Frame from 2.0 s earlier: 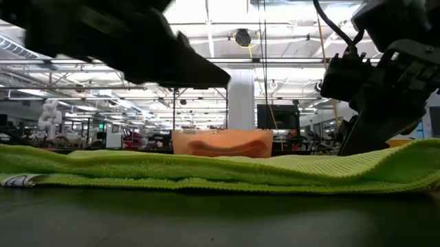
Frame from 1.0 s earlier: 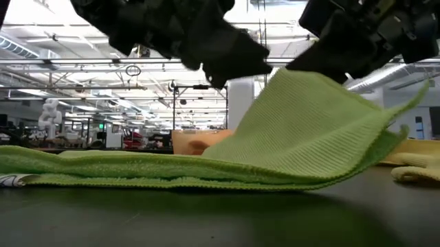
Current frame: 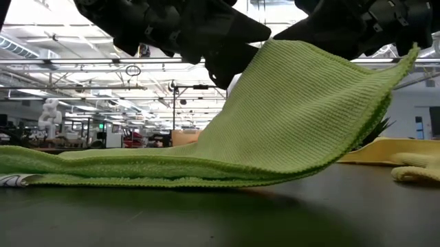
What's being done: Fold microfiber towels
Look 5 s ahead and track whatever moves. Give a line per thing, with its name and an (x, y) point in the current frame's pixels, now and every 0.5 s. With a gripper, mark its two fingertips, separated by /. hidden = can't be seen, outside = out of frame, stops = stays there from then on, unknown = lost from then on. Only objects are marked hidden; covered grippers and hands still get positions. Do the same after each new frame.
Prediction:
green microfiber towel: (232, 139) (231, 139) (228, 143) (225, 146) (222, 148) (223, 142) stops
left gripper: (270, 32)/(261, 51) (267, 38)/(261, 55) (267, 50)/(256, 61) (266, 62)/(251, 66) (257, 74)/(245, 73) (253, 63)/(244, 63) (254, 40)/(248, 48) (256, 35)/(250, 44) (257, 33)/(251, 43) (258, 35)/(252, 43) (259, 38)/(253, 45)
right gripper: (272, 38)/(276, 41) (273, 39)/(276, 42) (267, 44)/(271, 47) (261, 49)/(265, 52) (260, 49)/(263, 52) (261, 38)/(264, 42) stops

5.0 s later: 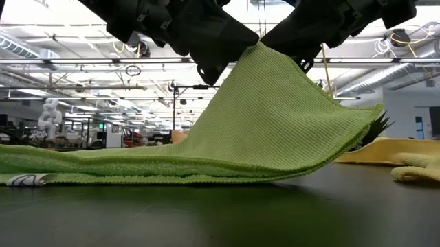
green microfiber towel: (223, 141) (220, 134) (219, 137) (210, 129) (212, 134) (212, 135) (212, 135) (213, 111) (219, 100) (221, 112) (216, 128)
left gripper: (259, 38)/(253, 45) (258, 43)/(252, 45) (256, 53)/(252, 53) (237, 35)/(234, 34) (243, 52)/(240, 50) (242, 56)/(239, 53) (241, 58)/(238, 56) outside outside outside outside
right gripper: (260, 40)/(263, 44) (253, 26)/(256, 29) (253, 27)/(257, 32) (285, 37)/(283, 56) (320, 65)/(294, 74) (310, 84)/(303, 94) (299, 96)/(304, 103) (285, 39)/(289, 40) (280, 0)/(284, 0) (275, 22)/(279, 23) (264, 59)/(267, 61)

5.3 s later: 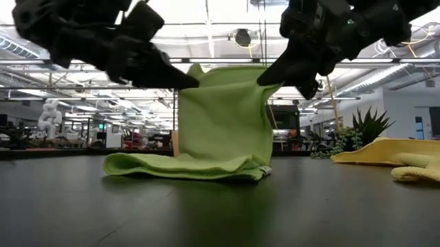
green microfiber towel: (213, 137) (205, 141) (206, 143) (208, 150) (208, 163) (208, 163) (207, 150) (207, 143) (206, 138) (207, 125) (213, 108)
left gripper: (199, 84)/(196, 82) (179, 105)/(176, 102) (160, 125)/(161, 118) (161, 121)/(163, 114) (176, 103)/(176, 99) (182, 121)/(184, 117) (204, 98)/(174, 107) (203, 94)/(204, 93) (196, 90)/(209, 87) (193, 79)/(204, 77) (184, 58)/(186, 56)
right gripper: (257, 82)/(261, 84) (249, 98)/(253, 100) (256, 107)/(260, 110) (257, 112)/(259, 121) (249, 119)/(249, 139) (247, 147)/(252, 152) (227, 113)/(232, 114) (216, 95)/(220, 96) (215, 96)/(219, 97) (216, 86)/(220, 86) (219, 71)/(223, 72)

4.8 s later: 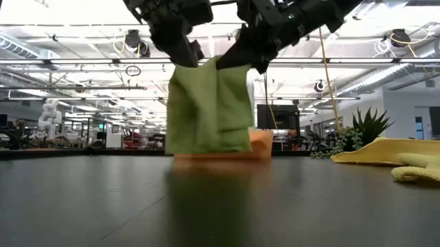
green microfiber towel: (209, 108) (219, 108) (221, 120) (224, 132) stops
left gripper: (195, 67)/(198, 65) (167, 43)/(168, 41) (165, 55)/(167, 52) (163, 67)/(165, 64) (171, 59)/(173, 56) (181, 48)/(183, 45) (181, 48)/(184, 45) outside (104, 6)/(100, 5) (99, 15)/(96, 12) (99, 15)/(97, 12)
right gripper: (216, 66)/(220, 67) (224, 79)/(228, 80) (229, 94)/(233, 97) (234, 109)/(239, 114) (228, 90)/(233, 95) (214, 115)/(218, 116) (218, 96)/(222, 97) (252, 26)/(256, 27) (313, 8)/(317, 7) (329, 23)/(332, 20) (330, 30)/(332, 28)

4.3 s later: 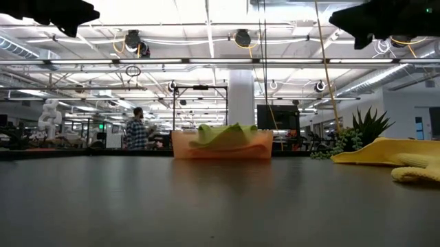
right gripper: (329, 20)/(332, 17) (330, 27)/(332, 25) (330, 35)/(333, 32) (329, 42)/(331, 39) (327, 45)/(330, 42) (327, 43)/(330, 40) (327, 43)/(330, 40) (327, 43)/(330, 40) (322, 43)/(326, 41) (312, 45)/(316, 45) (302, 48)/(307, 49)

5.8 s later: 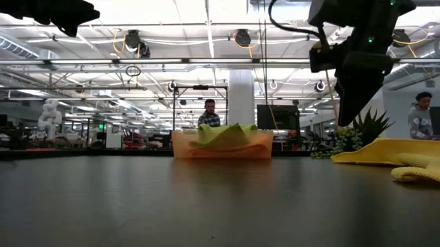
yellow microfiber towel: (409, 158) (409, 158) (404, 150) (344, 113) (266, 76) (261, 76) (255, 77) (270, 82) (278, 84) (277, 83) (271, 81)
left gripper: (100, 15)/(97, 12) (100, 15)/(97, 12) (100, 15)/(97, 12) (100, 12)/(97, 9) (111, 14)/(109, 11) (138, 27)/(136, 24) (165, 39)/(163, 36) (204, 64)/(203, 60) (252, 74)/(249, 69) (254, 81)/(253, 77) (212, 56)/(210, 53)
right gripper: (340, 126)/(345, 126) (365, 153)/(359, 148) (350, 136)/(348, 133) (327, 106)/(324, 103) outside outside outside outside outside outside outside

